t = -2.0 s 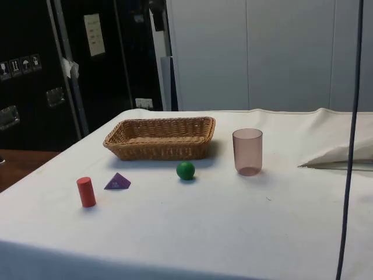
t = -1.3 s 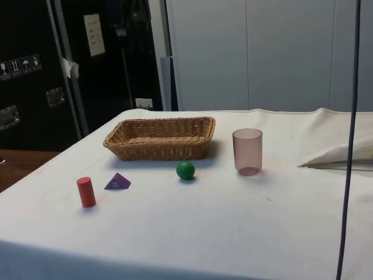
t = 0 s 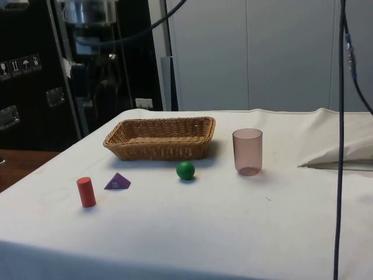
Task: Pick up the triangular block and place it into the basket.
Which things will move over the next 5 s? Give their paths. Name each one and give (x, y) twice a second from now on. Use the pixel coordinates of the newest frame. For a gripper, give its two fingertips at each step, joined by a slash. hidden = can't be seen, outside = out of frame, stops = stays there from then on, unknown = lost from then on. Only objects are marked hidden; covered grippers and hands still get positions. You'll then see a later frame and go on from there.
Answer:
purple triangular block: (118, 183) (118, 183) (118, 183) (118, 183) (118, 183) (118, 183) (118, 183) (118, 182) (118, 181) (114, 169) (108, 147)
black robot gripper: (91, 118)/(111, 104) (98, 138)/(116, 123) (104, 156)/(119, 140) (110, 172)/(122, 154) (112, 180)/(122, 161) (110, 183)/(120, 164) (113, 187)/(123, 168) (114, 187)/(123, 170) (115, 184)/(121, 174) (112, 172)/(116, 164) (105, 150)/(110, 143)

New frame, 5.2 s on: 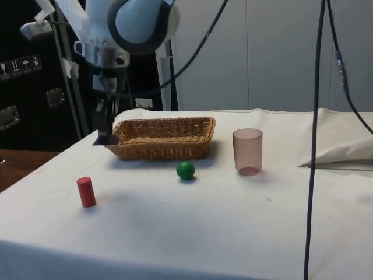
purple triangular block: (106, 138) (104, 124) (111, 123) (118, 121) (130, 121) (144, 125) (157, 129) (159, 136) stops
black robot gripper: (103, 141)/(108, 134) (100, 125)/(106, 119) (108, 124)/(113, 118) (115, 123)/(120, 117) (127, 123)/(132, 117) (142, 127)/(145, 121) (154, 131)/(157, 126) (156, 137)/(159, 132) (155, 141)/(160, 133) (153, 141)/(160, 129) (150, 131)/(158, 119)

